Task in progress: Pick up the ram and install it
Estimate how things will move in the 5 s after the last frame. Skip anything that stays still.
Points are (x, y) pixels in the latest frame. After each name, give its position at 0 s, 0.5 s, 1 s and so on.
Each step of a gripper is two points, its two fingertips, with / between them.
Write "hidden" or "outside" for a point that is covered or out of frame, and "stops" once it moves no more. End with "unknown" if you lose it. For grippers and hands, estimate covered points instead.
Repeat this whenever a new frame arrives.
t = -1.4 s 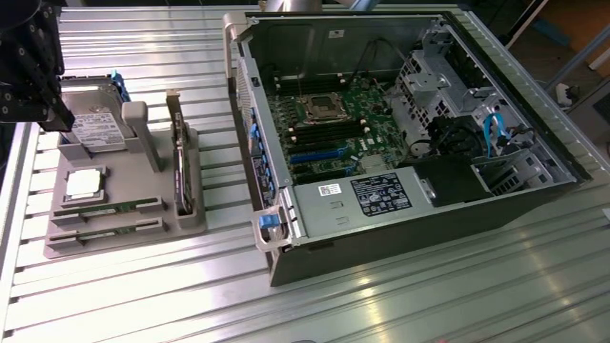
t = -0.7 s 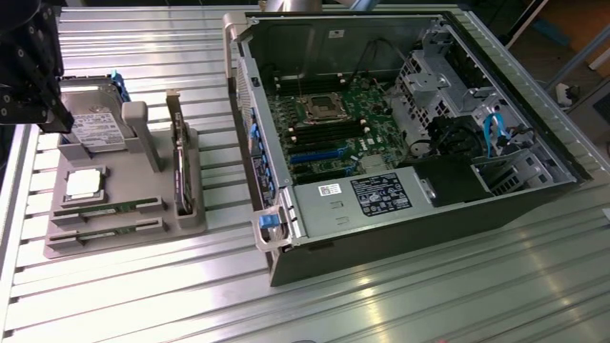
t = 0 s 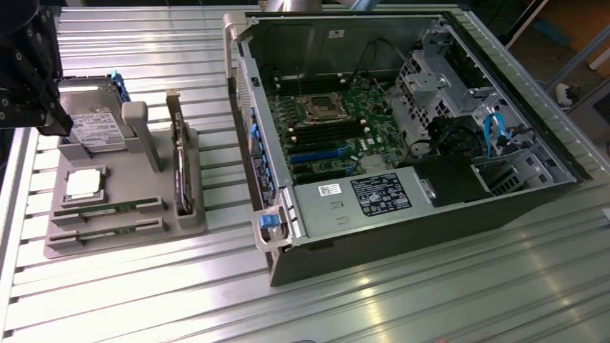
gripper: (62, 128)/(62, 128) (62, 129)/(61, 130) (61, 130)/(61, 131) (61, 130)/(61, 131) (61, 130)/(61, 131) (61, 131)/(61, 131) (62, 131)/(61, 132) (63, 133)/(62, 134) (64, 135)/(64, 136) (66, 139)/(66, 140) (67, 140)/(67, 141)

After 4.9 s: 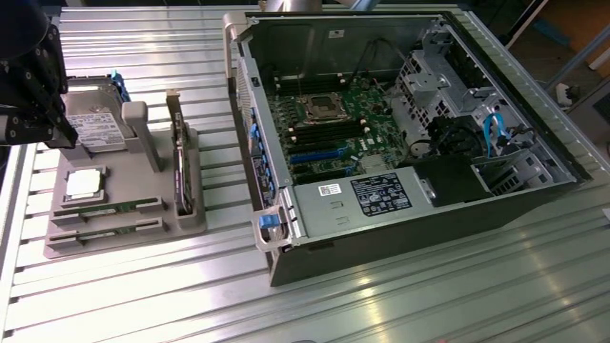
gripper: (67, 140)/(67, 141) (67, 140)/(67, 141) (68, 136)/(66, 145) (71, 135)/(66, 151) (72, 143)/(67, 160) (73, 150)/(69, 167) (75, 155)/(70, 172) (78, 162)/(73, 179) stops

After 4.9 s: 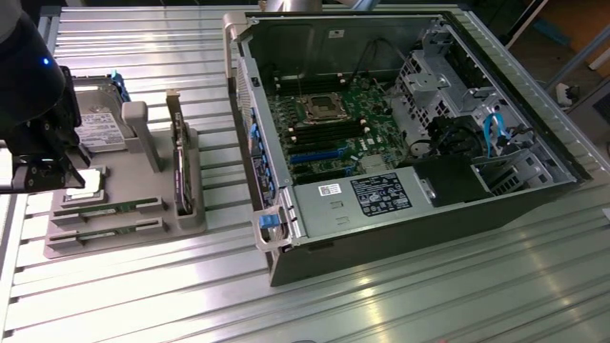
gripper: (80, 166)/(76, 182) (80, 166)/(76, 182) (80, 166)/(76, 182) (80, 166)/(76, 183) (81, 171)/(78, 188) (84, 179)/(80, 196) (85, 181)/(81, 198) (85, 181)/(81, 198) (87, 184)/(84, 201) (90, 187)/(87, 204) (94, 190)/(90, 207)

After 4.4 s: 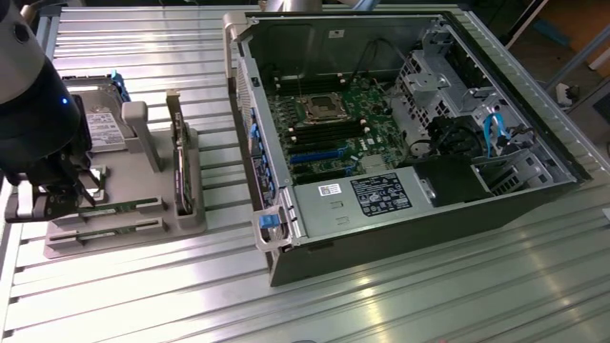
gripper: (90, 186)/(86, 203) (93, 190)/(90, 206) (96, 193)/(93, 209) (98, 196)/(95, 212) (101, 199)/(98, 215) (102, 200)/(100, 216) (104, 201)/(101, 217) (106, 204)/(103, 219) (107, 206)/(105, 222) (109, 209)/(107, 224) (111, 212)/(109, 228)

